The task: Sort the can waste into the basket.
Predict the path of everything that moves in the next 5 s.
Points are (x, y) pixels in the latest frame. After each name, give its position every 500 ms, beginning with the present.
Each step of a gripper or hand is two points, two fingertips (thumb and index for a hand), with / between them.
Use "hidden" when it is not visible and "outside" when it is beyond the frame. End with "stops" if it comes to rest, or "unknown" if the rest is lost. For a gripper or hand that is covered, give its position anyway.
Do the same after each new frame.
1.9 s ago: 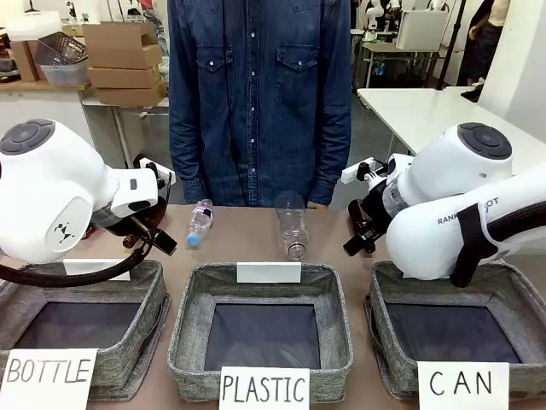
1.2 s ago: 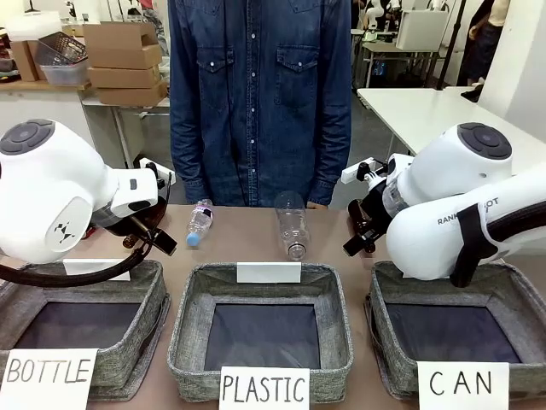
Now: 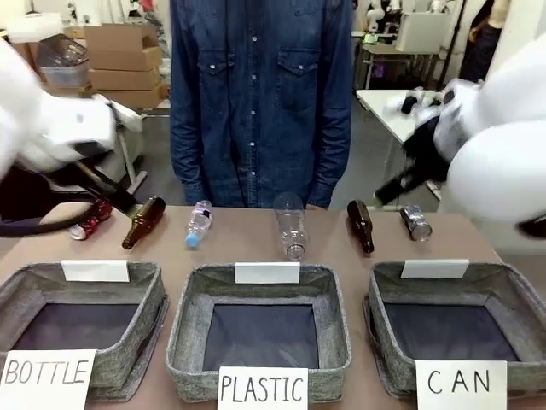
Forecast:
brown glass bottle: (361, 225) (361, 225) (361, 225) (361, 225) (361, 225) (358, 222) (350, 216) (305, 161) (256, 77) (250, 59) (248, 65)
hand on the left: outside outside outside outside outside outside outside outside (223, 202)/(212, 208) (233, 111)/(223, 130) (238, 61)/(252, 93)
hand on the right: (306, 209)/(313, 217) (307, 209)/(313, 217) (308, 209)/(314, 217) (309, 209)/(315, 217) (309, 196)/(311, 205) (314, 190)/(318, 200) (325, 201)/(342, 212) (301, 150)/(304, 171) (265, 66)/(239, 85) (261, 52)/(231, 65) (269, 53)/(249, 64)
robot's left gripper: (136, 216)/(104, 194) (124, 197)/(90, 174) (74, 163)/(80, 162) outside/(23, 141) outside/(22, 147) outside/(19, 146) stops
robot's right gripper: (408, 185)/(376, 203) (430, 165)/(395, 184) (474, 181)/(450, 169) (515, 174)/(519, 126) (517, 174)/(515, 127) (513, 182)/(482, 155) (533, 185)/(506, 160) outside (522, 205)/(487, 184) (456, 216)/(419, 205) (453, 213)/(417, 206)

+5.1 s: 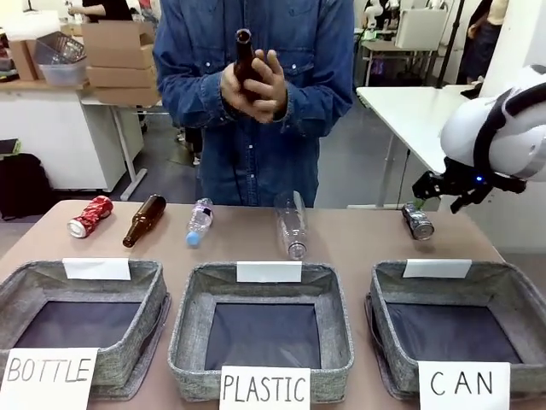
crushed black can: (416, 222) (416, 222) (416, 222) (416, 222) (416, 222) (426, 225) (478, 243) (508, 278) (507, 277) (463, 331) (463, 331)
brown glass bottle: (247, 66) (155, 118) (60, 317) stops
hand on the left: (238, 65)/(259, 98) (181, 107)/(160, 139) (83, 308)/(41, 330) (109, 270)/(58, 283) outside outside outside outside (212, 207)/(203, 214) (160, 201)/(143, 203) (162, 214)/(139, 218)
hand on the right: (271, 52)/(254, 62) (301, 171)/(293, 173) (314, 205)/(311, 208) (310, 206)/(312, 209) (305, 206)/(309, 211) (301, 207)/(306, 213) (302, 206)/(307, 213) (303, 209)/(309, 215) (306, 209)/(312, 216) stops
robot's right gripper: (451, 212)/(416, 207) (434, 221)/(404, 219) (427, 222)/(396, 219) (421, 223)/(399, 220) (417, 223)/(404, 222) (419, 218)/(405, 216) (465, 220)/(451, 219) (494, 278)/(490, 286) (496, 271)/(490, 286) (496, 267)/(489, 284) (491, 261)/(482, 276)

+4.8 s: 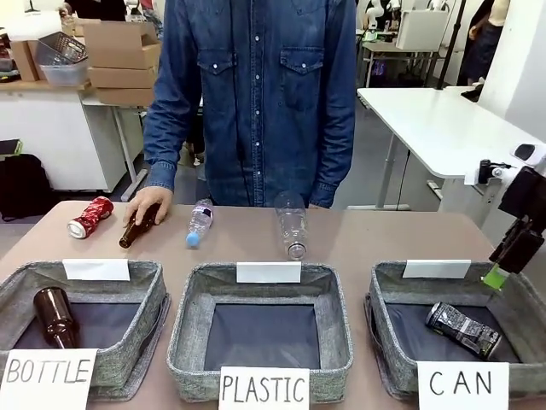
brown glass bottle: (142, 220) (150, 208) (218, 97) (222, 59) (184, 103) (116, 248) (101, 316) stops
hand on the left: (158, 222)/(137, 224) (168, 202)/(141, 210) (214, 78)/(240, 99) (214, 48)/(241, 57) (185, 94)/(189, 103) (132, 232)/(113, 253) (118, 299)/(108, 317) (117, 307)/(91, 318) outside outside outside
hand on the right: (309, 208)/(314, 216) (308, 208)/(314, 216) (306, 208)/(312, 215) (306, 208)/(312, 215) (307, 208)/(313, 214) (311, 207)/(317, 211) (310, 206)/(315, 209) (307, 206)/(312, 210) (302, 207)/(307, 213) (297, 207)/(303, 214) (295, 207)/(301, 214)
robot's left gripper: outside/(18, 144) outside/(18, 144) outside/(18, 144) outside/(18, 144) outside/(18, 144) outside/(18, 144) outside outside outside (31, 184)/outside (51, 192)/(17, 187)
robot's right gripper: (497, 265)/(489, 283) (466, 243)/(456, 234) (466, 171)/(487, 127) (455, 183)/(467, 144) (459, 182)/(471, 143) stops

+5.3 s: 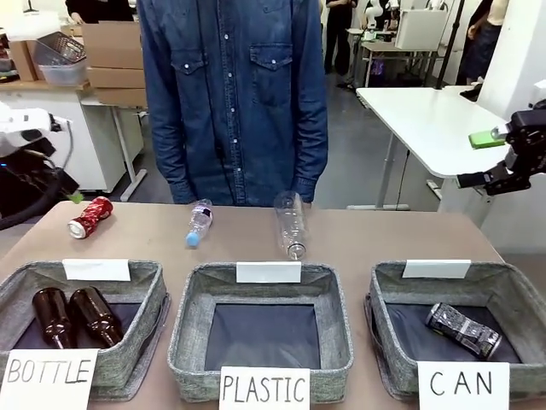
crushed red can: (90, 218) (90, 218) (92, 218) (90, 218) (77, 202) (64, 187) (46, 177) (14, 192) (53, 192) (140, 183) (242, 179)
large clear plastic bottle: (292, 225) (292, 225) (292, 225) (265, 193) (258, 152) (251, 111) (246, 109) (253, 267) (256, 330) stops
hand on the right: (297, 207)/(303, 214) (285, 184)/(293, 196) (265, 204)/(295, 215) (259, 163)/(281, 197) (265, 131)/(259, 163) (271, 100)/(238, 128) (269, 104)/(224, 130) (236, 253)/(236, 276) (241, 286)/(256, 304) (271, 241)/(280, 253) (293, 206)/(298, 213)
robot's left gripper: (78, 201)/(52, 191) (97, 205)/(78, 195) (103, 216)/(85, 207) (102, 219)/(97, 217) (97, 217)/(96, 217) (96, 214)/(87, 211) (68, 168)/(64, 168) outside outside/(2, 215) (64, 191)/(81, 188) (267, 202)/(276, 191)
robot's right gripper: (459, 182)/(471, 143) (459, 182)/(471, 143) (459, 182)/(471, 143) (459, 182)/(471, 143) (459, 182)/(471, 143) (459, 182)/(471, 143) (459, 182)/(471, 143) (459, 182)/(472, 143) (459, 182)/(472, 143) (482, 185)/(489, 146) outside

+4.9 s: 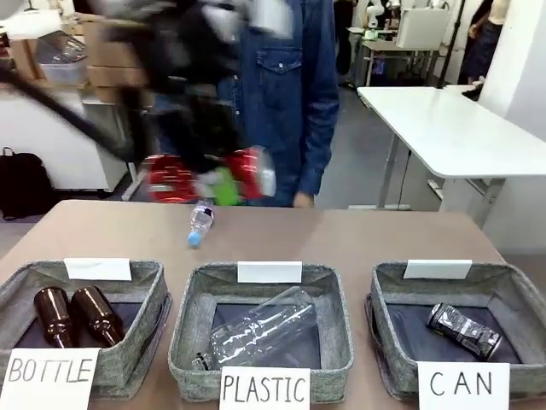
crushed red can: (210, 175) (337, 206) (393, 235) (415, 245) (437, 278) (449, 286) (451, 318) (451, 334) (451, 344) (451, 352) (451, 352)
crushed black can: (463, 331) (463, 331) (463, 331) (463, 331) (463, 331) (463, 331) (471, 328) stops
small plastic bottle with blue cap: (200, 223) (200, 223) (200, 223) (200, 223) (200, 223) (201, 219) hidden hidden hidden (257, 76) (248, 127)
hand on the left: outside outside outside outside (218, 204)/(197, 211) (215, 210)/(196, 218) (227, 152)/(244, 168) (235, 120)/(260, 136) (240, 99)/(265, 114) (243, 83)/(270, 96) (237, 114)/(263, 132)
hand on the right: (295, 205)/(299, 213) (289, 207)/(295, 213) (291, 207)/(297, 213) (297, 207)/(303, 214) (305, 208)/(311, 216) (310, 208)/(315, 216) outside outside outside outside outside
robot's left gripper: (234, 202)/(246, 192) (354, 230)/(359, 218) (389, 255)/(391, 241) (488, 283)/(470, 268) (477, 301)/(458, 283) (483, 306)/(450, 273) (491, 300)/(456, 264) (489, 307)/(450, 268) (492, 366)/(438, 302) (242, 277)/(205, 252) (75, 161)/(76, 205)
robot's right gripper: outside outside outside outside outside outside outside outside outside (512, 206)/(511, 172) (443, 180)/(454, 138)

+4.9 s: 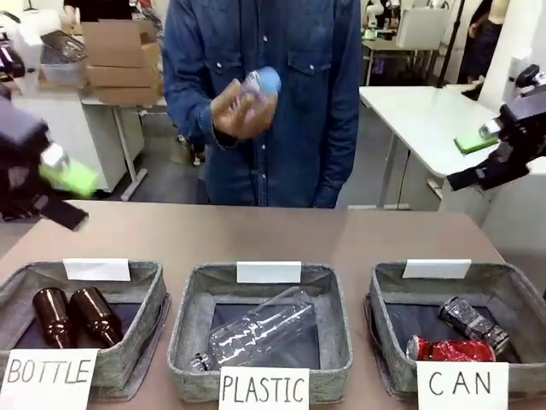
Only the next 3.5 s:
small plastic bottle with blue cap: (254, 94) (224, 259) (209, 333) stops
hand on the left: (237, 82)/(273, 99) (235, 242)/(225, 265) (248, 285)/(228, 317) (239, 222)/(230, 239) (228, 184)/(223, 191) (218, 192)/(212, 200) (207, 201)/(201, 208) (200, 206)/(195, 214)
hand on the right: outside (316, 208)/(321, 214) (319, 207)/(323, 212) (311, 208)/(316, 215) (298, 208)/(304, 215) (296, 207)/(302, 214) stops
robot's left gripper: (100, 203)/(90, 228) outside/(41, 123) (20, 71)/(54, 141) (11, 66)/(48, 138) stops
robot's right gripper: (453, 188)/(459, 151) (444, 137)/(469, 74) (433, 146)/(455, 85) stops

